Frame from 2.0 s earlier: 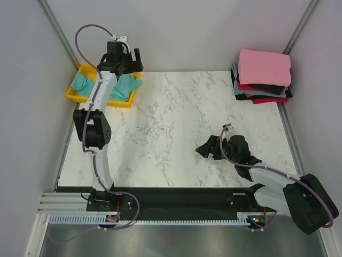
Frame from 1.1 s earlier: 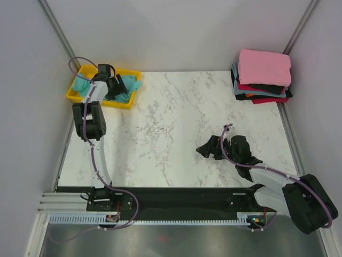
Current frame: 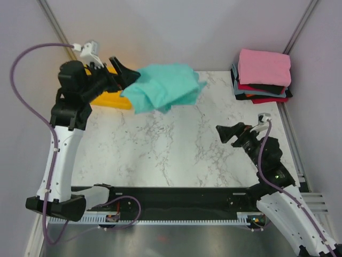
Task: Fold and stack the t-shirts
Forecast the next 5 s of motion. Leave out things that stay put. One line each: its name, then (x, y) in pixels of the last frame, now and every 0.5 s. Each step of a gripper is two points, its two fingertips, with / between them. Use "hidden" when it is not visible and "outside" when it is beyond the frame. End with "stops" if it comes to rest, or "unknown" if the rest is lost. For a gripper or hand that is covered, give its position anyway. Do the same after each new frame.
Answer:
teal t-shirt: (164, 87) (176, 138) (176, 138) (176, 138) (206, 137) (211, 139) (212, 139) (213, 139) (212, 135) (212, 134) (204, 135)
robot's left gripper: (123, 76)/(139, 73) (117, 130)/(132, 126) (124, 149)/(139, 145) (112, 141)/(126, 134) (114, 138)/(128, 131) (145, 123)/(156, 119) (159, 109)/(167, 106) (165, 111)/(165, 111) (151, 115)/(151, 115) (150, 118)/(150, 118) (148, 120)/(148, 120)
robot's right gripper: (217, 127)/(230, 128) (218, 135)/(234, 138) (193, 151)/(209, 150) (156, 158)/(171, 156) (214, 143)/(228, 151) (212, 135)/(229, 139) (209, 142)/(226, 145) (208, 150)/(224, 151) (194, 192)/(211, 188) (199, 191)/(208, 189) (202, 187)/(202, 187)

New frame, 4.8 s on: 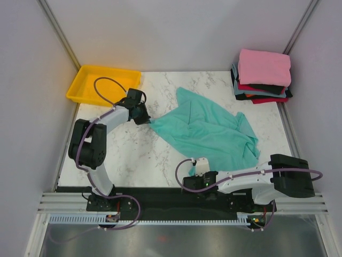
teal t-shirt: (212, 134) (187, 136) (170, 130) (179, 119) (172, 126) (180, 139) (182, 144) (182, 140) (183, 131) (184, 120) (184, 120)
robot's left gripper: (149, 122)/(149, 122) (134, 102)/(134, 102) (107, 94)/(107, 94) (88, 105)/(88, 105) (80, 78)/(80, 78) (122, 91)/(128, 90) (120, 95)/(133, 93) (130, 128)/(141, 125) (141, 104)/(151, 102) (144, 97)/(155, 95) (126, 100)/(138, 96)
robot's right gripper: (202, 190)/(202, 190) (201, 148)/(201, 148) (211, 101)/(211, 101) (278, 89)/(278, 89) (247, 58)/(247, 58) (212, 82)/(222, 79) (209, 86)/(224, 84) (205, 118)/(218, 118) (207, 96)/(219, 98) (201, 89)/(212, 91) (214, 98)/(228, 101)

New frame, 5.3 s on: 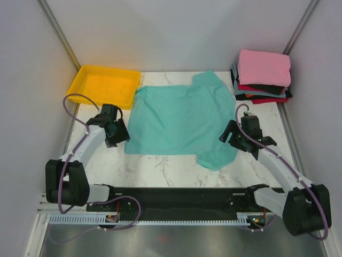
teal t-shirt: (184, 120) (184, 120) (184, 120) (184, 120) (184, 120) (184, 120) (184, 120) (184, 118) (184, 113) (185, 109) (185, 108)
robot's left gripper: (117, 144)/(128, 139) (122, 154)/(128, 149) (126, 151)/(129, 149) (124, 149)/(129, 145) (127, 150)/(127, 150) (127, 148)/(127, 148) (128, 150)/(128, 150) (128, 149)/(128, 149) (128, 130)/(128, 130) (129, 118)/(129, 118) (128, 116)/(137, 110)
robot's right gripper: (220, 137)/(233, 143) (222, 147)/(233, 155) (222, 148)/(233, 155) (216, 157)/(226, 163) (221, 162)/(222, 163) (218, 160)/(227, 164) (213, 167)/(221, 172) (219, 167)/(219, 167) (221, 129)/(221, 129) (220, 117)/(220, 117) (214, 102)/(224, 105)

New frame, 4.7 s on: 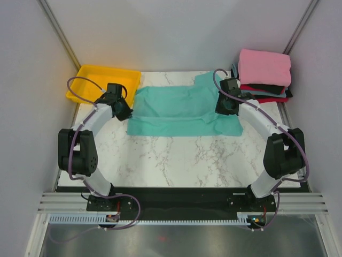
teal t-shirt: (185, 108) (185, 108) (185, 108) (185, 108) (185, 108) (185, 108) (185, 108) (185, 110) (186, 114) (187, 126) (186, 134)
robot's left gripper: (131, 116)/(131, 116) (124, 116)/(135, 109) (130, 133)/(141, 128) (129, 130)/(139, 125) (127, 137)/(137, 132) (126, 136)/(134, 130) (125, 137)/(133, 132) (131, 130)/(132, 129) (130, 125)/(130, 125) (123, 134)/(124, 133) (113, 145)/(124, 137)
robot's right gripper: (219, 112)/(219, 112) (223, 98)/(233, 102) (207, 119)/(216, 121) (216, 98)/(224, 101) (222, 108)/(232, 112) (226, 130)/(235, 135) (234, 129)/(241, 135) (237, 131)/(237, 131) (239, 133)/(239, 133) (245, 137)/(245, 137) (242, 135)/(252, 145)

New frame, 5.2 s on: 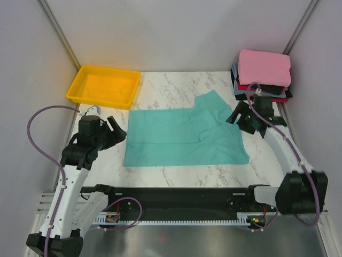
robot's left gripper: (112, 139)/(125, 133) (112, 137)/(125, 133) (113, 137)/(126, 133) (119, 118)/(131, 113) (131, 110)/(141, 106) (133, 105)/(144, 101) (125, 101)/(136, 98) (128, 114)/(136, 111) (131, 111)/(134, 110) (131, 107)/(131, 107) (128, 111)/(128, 111)
robot's right gripper: (227, 120)/(239, 127) (209, 86)/(221, 88) (212, 91)/(216, 91) (211, 92)/(211, 92) (212, 91)/(212, 91) (212, 99)/(212, 99) (212, 99)/(212, 99) (211, 100)/(211, 100) (211, 101)/(211, 101) (212, 97)/(212, 97) (219, 105)/(219, 105)

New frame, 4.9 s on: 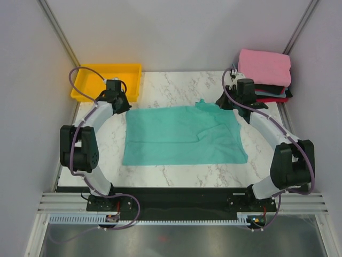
teal t-shirt: (185, 135) (184, 142) (184, 143) (184, 142) (179, 135) (177, 131) (182, 129) stops
robot's left gripper: (128, 109)/(128, 109) (126, 122)/(126, 122) (120, 133)/(128, 129) (128, 126)/(136, 123) (145, 135)/(152, 133) (166, 161)/(173, 159) (177, 170)/(186, 169) (161, 140)/(173, 139) (147, 161)/(157, 159) (153, 173)/(161, 171) (160, 171)/(160, 171)
robot's right gripper: (218, 102)/(218, 102) (226, 118)/(226, 118) (226, 135)/(235, 138) (220, 143)/(229, 147) (212, 125)/(221, 129) (191, 92)/(198, 96) (182, 86)/(189, 89) (185, 86)/(194, 88) (201, 127)/(212, 130) (200, 168)/(209, 170) (201, 171)/(202, 171)

